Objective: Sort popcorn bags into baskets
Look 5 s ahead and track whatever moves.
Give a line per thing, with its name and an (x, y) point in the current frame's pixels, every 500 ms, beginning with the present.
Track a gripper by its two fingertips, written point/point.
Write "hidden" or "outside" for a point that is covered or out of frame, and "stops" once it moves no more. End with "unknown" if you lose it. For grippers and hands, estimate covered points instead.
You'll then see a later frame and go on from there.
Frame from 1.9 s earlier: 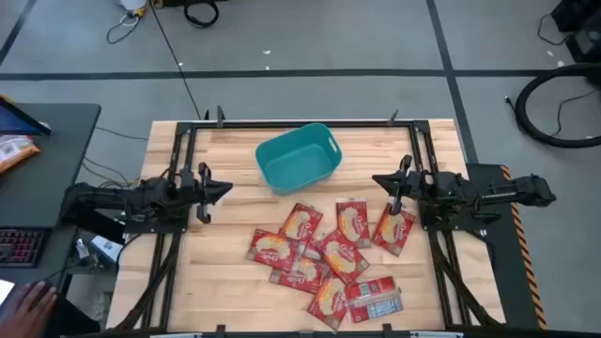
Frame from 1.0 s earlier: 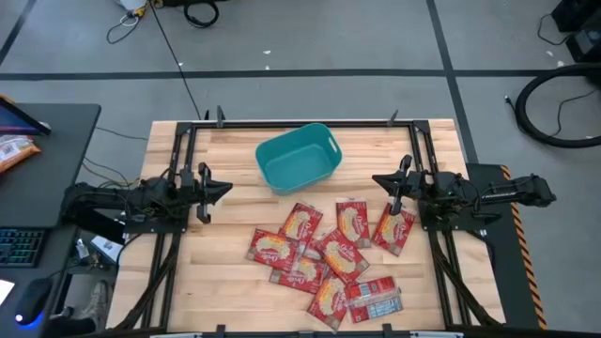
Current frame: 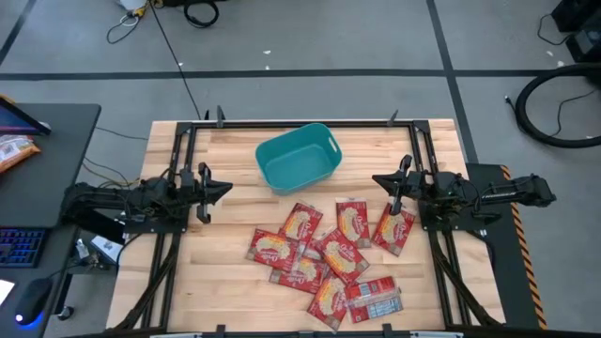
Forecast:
red popcorn bag: (273, 250) (273, 250) (273, 250) (273, 250) (273, 250) (273, 249) (271, 248) (269, 246) (283, 220) (299, 158) (293, 160)
left gripper: (233, 184)/(233, 187) (227, 179)/(227, 181) (231, 194)/(231, 197) (241, 216)/(240, 221) (250, 232)/(248, 243) (258, 244)/(255, 256) (261, 248)/(259, 256) (264, 252)/(263, 257) (272, 225)/(271, 230) (294, 160)/(295, 164) (294, 158)/(296, 166)

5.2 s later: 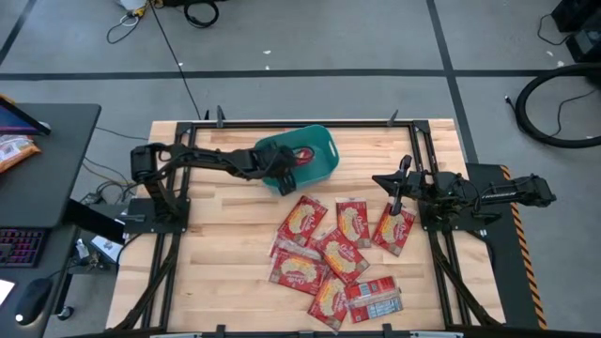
red popcorn bag: (303, 220) (303, 220) (303, 220) (303, 220) (301, 218) (300, 213) (302, 212) (302, 212) (304, 211) (309, 207) (306, 180)
left gripper: (294, 158)/(296, 167) (296, 174)/(299, 188) (298, 192)/(302, 209) (299, 213)/(307, 232) (295, 214)/(310, 231) (295, 217)/(304, 232) (299, 220)/(304, 236) (299, 220)/(304, 233) (302, 220)/(304, 227) (304, 211)/(306, 216) (301, 182)/(303, 187)

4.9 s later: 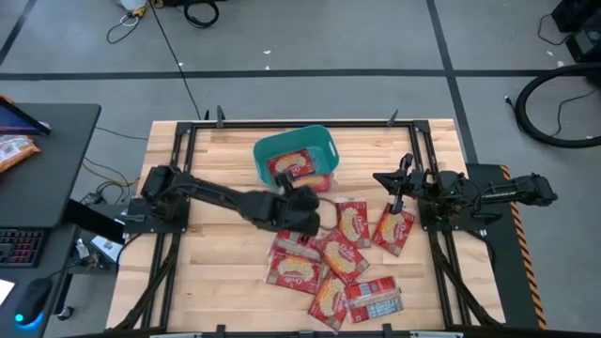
red popcorn bag: (309, 184) (295, 161) stops
red popcorn bag: (342, 255) (342, 255) (342, 255) (342, 255) (342, 255) (342, 255) (342, 255) (342, 255) (342, 255) (343, 250) (333, 225)
left gripper: (302, 188)/(304, 192) (297, 161)/(299, 166) (293, 159)/(300, 175) (300, 208)/(302, 226) (299, 243)/(300, 262) (297, 255)/(300, 274) (315, 245)/(317, 265) (329, 247)/(324, 267) (333, 250)/(326, 267) (335, 251)/(331, 259) (327, 231)/(326, 236)

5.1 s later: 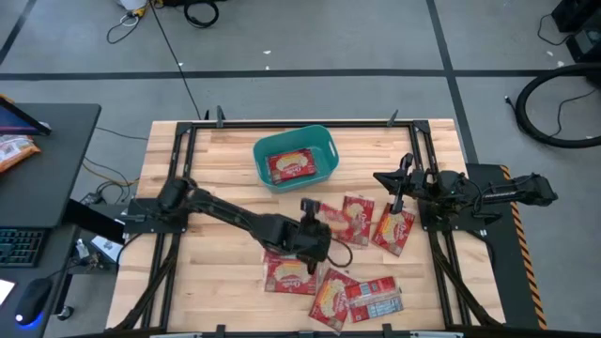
red popcorn bag: (331, 219) (306, 174) (291, 162) stops
red popcorn bag: (355, 221) (355, 221) (355, 221) (355, 221) (355, 221) (348, 220) (318, 219) stops
red and blue popcorn bag: (290, 248) (290, 248) (290, 248) (290, 248) (290, 248) (287, 249) (271, 252) stops
left gripper: (325, 225)/(325, 231) (303, 178)/(305, 184) (297, 167)/(300, 176) (315, 187)/(319, 205) (328, 204)/(329, 223) (332, 218)/(332, 238) (311, 219)/(311, 242) (316, 223)/(316, 247) (314, 224)/(317, 243) (313, 224)/(316, 235) (312, 222)/(313, 227)

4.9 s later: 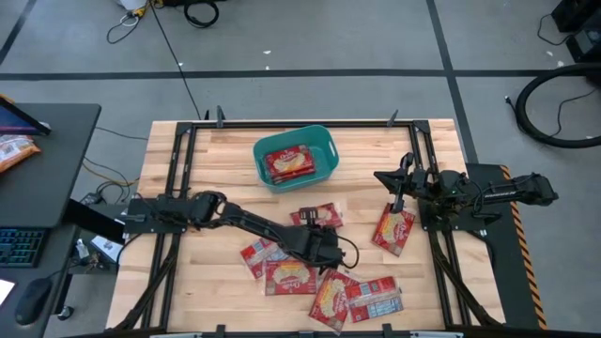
red popcorn bag: (316, 219) (317, 209) (306, 183) (296, 167) (293, 161) (290, 157) stops
left gripper: (313, 223)/(314, 229) (311, 215)/(312, 221) (300, 191)/(301, 196) (297, 175)/(298, 180) (295, 169)/(297, 181) (296, 184)/(298, 203) (290, 245)/(292, 267) (276, 265)/(282, 286) (276, 268)/(284, 288) (278, 272)/(285, 290) (279, 276)/(285, 292)

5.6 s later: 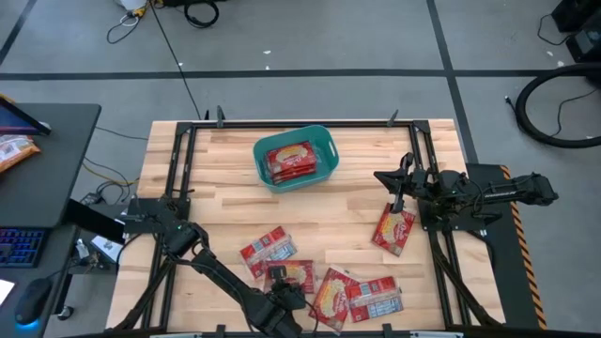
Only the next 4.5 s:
red popcorn bag: (288, 277) (284, 266) (296, 236) (301, 188) (294, 151) stops
left gripper: (282, 282)/(285, 295) (281, 273)/(283, 280) (291, 244)/(292, 249) (299, 195)/(300, 201) (296, 153)/(298, 160) (294, 158)/(297, 170) (290, 208)/(295, 225) (279, 247)/(286, 266) (270, 255)/(278, 272) (266, 252)/(275, 268)

